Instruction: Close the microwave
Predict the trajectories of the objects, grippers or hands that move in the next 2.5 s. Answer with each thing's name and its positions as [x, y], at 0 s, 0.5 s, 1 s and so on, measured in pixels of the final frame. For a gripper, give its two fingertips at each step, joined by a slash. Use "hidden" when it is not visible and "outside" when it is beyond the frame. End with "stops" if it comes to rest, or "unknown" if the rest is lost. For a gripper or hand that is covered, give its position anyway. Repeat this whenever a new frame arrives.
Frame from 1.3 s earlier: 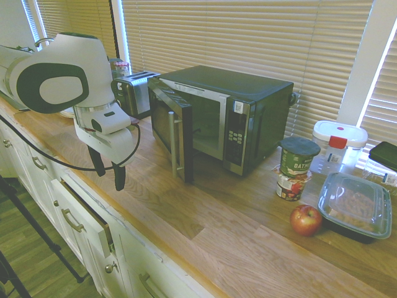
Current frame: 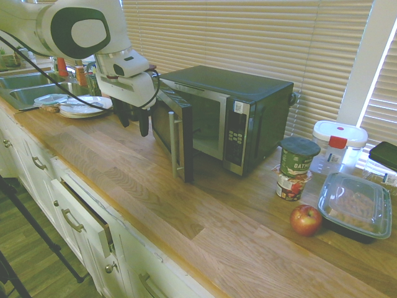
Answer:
microwave door: [169, 127] [173, 126] [181, 123] [186, 121] stops
gripper: [147, 131]/[131, 123] [171, 121]/[156, 114] [193, 117]/[178, 110] [200, 113]/[186, 107] [202, 115]/[188, 108] [182, 145]/[167, 137]

